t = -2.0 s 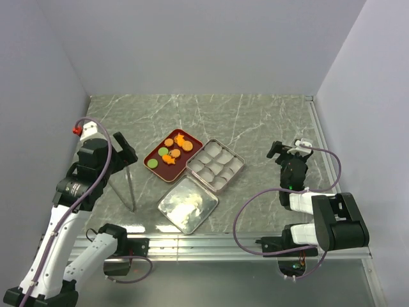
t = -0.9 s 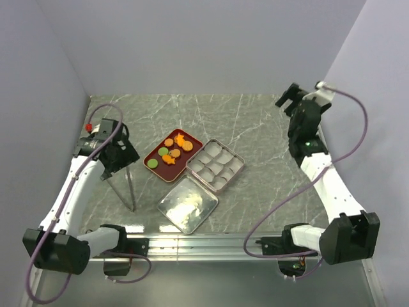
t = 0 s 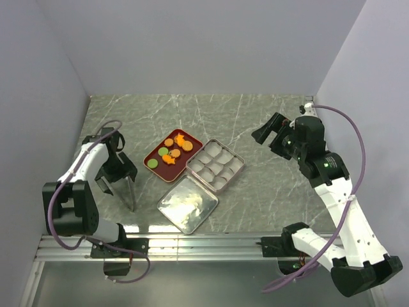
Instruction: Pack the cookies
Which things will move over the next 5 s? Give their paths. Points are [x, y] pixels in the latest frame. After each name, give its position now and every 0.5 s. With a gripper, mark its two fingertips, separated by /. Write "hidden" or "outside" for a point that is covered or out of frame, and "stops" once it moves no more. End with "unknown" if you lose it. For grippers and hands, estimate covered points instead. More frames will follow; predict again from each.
metal tongs: [123, 184] [123, 184] [123, 184] [124, 181] [120, 167] [117, 159] [116, 159] [121, 160] [133, 145] [150, 153] [156, 167]
robot's left gripper: [113, 194]/[133, 182] [116, 203]/[136, 193] [118, 205]/[136, 195] [122, 198]/[133, 193] [114, 179]/[127, 172] [112, 171]/[124, 162] [111, 169]/[119, 164] [117, 163]/[125, 158] [133, 156]/[143, 151] [145, 165]/[155, 161] [149, 177]/[159, 174]
robot's right gripper: [254, 133]/[272, 144] [246, 132]/[266, 141] [246, 129]/[267, 137] [245, 127]/[266, 134] [245, 122]/[266, 130] [247, 126]/[268, 134] [247, 127]/[269, 134] [249, 119]/[271, 127] [241, 112]/[261, 120] [244, 113]/[264, 120] [245, 116]/[265, 123]

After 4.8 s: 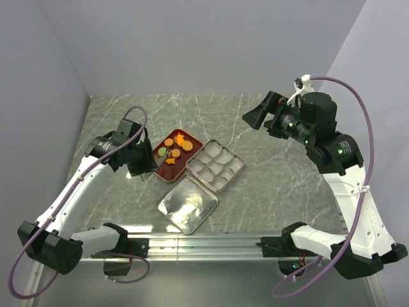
metal tongs: [154, 165] [158, 170] [159, 168] [160, 161] [160, 156] [158, 146] [160, 132] [184, 133] [193, 142] [197, 145] [198, 146]
orange fish-shaped cookie: [169, 159] [169, 159] [170, 159] [173, 157] [173, 153] [174, 139] [180, 122] [204, 129] [209, 141] [212, 145] [213, 148]
robot's left gripper: [148, 173]/[158, 169] [151, 179]/[160, 175] [155, 177]/[163, 174] [158, 175]/[163, 172] [157, 162]/[162, 160] [154, 149]/[159, 147] [156, 138]/[161, 137] [179, 137]/[184, 137] [188, 145]/[192, 145] [191, 148]/[195, 148] [193, 150]/[198, 151]
robot's right gripper: [244, 115]/[264, 123] [245, 117]/[265, 124] [245, 118]/[266, 124] [245, 119]/[265, 126] [245, 119]/[265, 126] [245, 119]/[266, 126] [252, 116]/[274, 124] [260, 117]/[283, 125] stops

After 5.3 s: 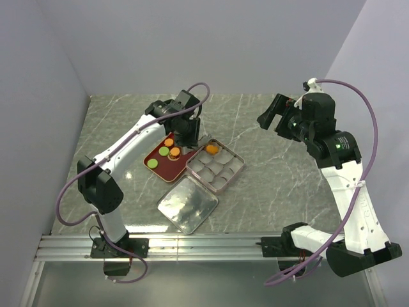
metal tongs: [197, 145] [187, 138] [171, 145] [167, 155] [168, 157] [169, 155] [171, 148] [181, 145] [205, 149] [212, 155] [212, 156]
round orange cookie: [175, 152] [175, 152] [175, 152] [175, 152] [175, 151] [176, 148] [178, 141] [189, 138] [214, 143] [221, 148] [222, 151]
robot's left gripper: [190, 149]/[197, 149] [181, 142]/[189, 142] [162, 154]/[171, 154] [159, 161]/[169, 161] [160, 163]/[171, 163] [163, 164]/[171, 164] [165, 159]/[172, 159] [172, 143]/[179, 143] [197, 155]/[204, 156] [207, 159]/[213, 160] [206, 165]/[212, 166]

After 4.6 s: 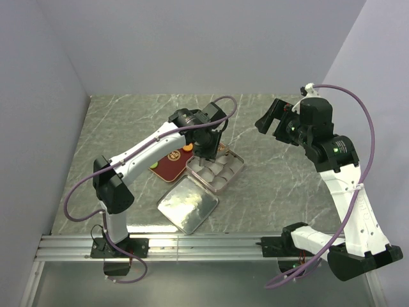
metal tongs: [212, 155] [213, 157] [213, 158] [212, 153] [196, 150] [160, 156] [157, 160] [159, 162] [162, 158] [169, 149] [191, 151]
round orange cookie: [221, 148] [222, 151] [223, 154] [226, 157] stops
round green cookie: hidden hidden hidden hidden [164, 151] hidden [164, 151] hidden hidden [182, 136] [200, 143]
robot's left gripper: [207, 160]/[214, 161] [206, 165]/[212, 166] [205, 164]/[213, 166] [207, 156]/[216, 157] [193, 153]/[202, 154] [151, 165]/[160, 164] [149, 170]/[160, 169] [153, 168]/[163, 169] [157, 165]/[164, 165] [160, 147]/[167, 147] [186, 155]/[193, 157]
robot's right gripper: [257, 123]/[278, 131] [256, 123]/[277, 131] [252, 122]/[273, 131] [252, 122]/[272, 130] [251, 122]/[272, 130] [250, 122]/[270, 130] [241, 125]/[262, 133] [243, 124]/[263, 132] stops

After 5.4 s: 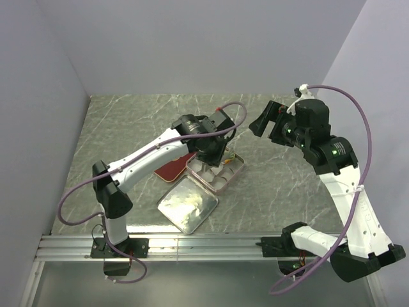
metal tongs: [218, 159] [224, 163] [227, 162] [221, 150] [189, 140] [178, 148] [182, 151] [183, 152] [185, 149] [197, 141] [215, 151]
round green cookie: [230, 154] [261, 162] [298, 168] [297, 176] stops
large round golden cookie: hidden hidden hidden hidden [187, 146] [187, 146] [188, 146] [190, 145] [192, 140] [207, 134] [229, 145]
robot's left gripper: [210, 163]/[217, 166] [220, 167]/[225, 169] [222, 166]/[228, 168] [223, 156]/[231, 158] [178, 145]/[187, 146] [169, 154]/[179, 155] [175, 156]/[184, 156] [178, 158]/[185, 158] [182, 155]/[187, 155] [189, 136]/[194, 136] [211, 155]/[215, 157]
robot's right gripper: [250, 125]/[272, 132] [252, 127]/[273, 134] [252, 129]/[274, 136] [263, 129]/[285, 139] [261, 135]/[282, 146] [258, 136]/[278, 146] [257, 134]/[278, 144] [257, 134]/[278, 144] [257, 134]/[278, 144] [257, 126]/[278, 136] [258, 129]/[278, 139]

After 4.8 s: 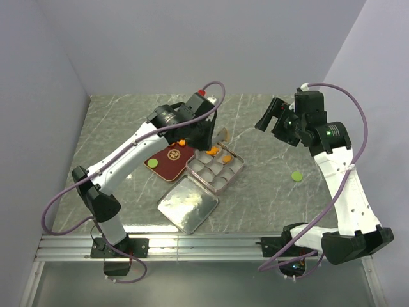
metal tongs: [212, 142] [219, 161] [222, 167] [223, 167] [218, 157] [181, 140] [168, 150] [169, 150] [170, 149] [170, 146] [168, 143]
large round golden cookie: [224, 135] [233, 156] [236, 164] stops
robot's left gripper: [205, 147]/[210, 148] [215, 163]/[220, 165] [215, 170]/[221, 172] [215, 168]/[223, 171] [206, 160]/[218, 163] [166, 144]/[180, 144] [156, 156]/[168, 155] [160, 160]/[170, 160] [164, 154]/[173, 155] [165, 152]/[172, 153] [163, 149]/[170, 149]
robot's right gripper: [257, 125]/[278, 136] [257, 130]/[278, 141] [254, 133]/[275, 143] [253, 134]/[274, 143] [253, 136]/[274, 145] [254, 138]/[275, 147] [252, 138]/[273, 148] [252, 136]/[273, 145] stops

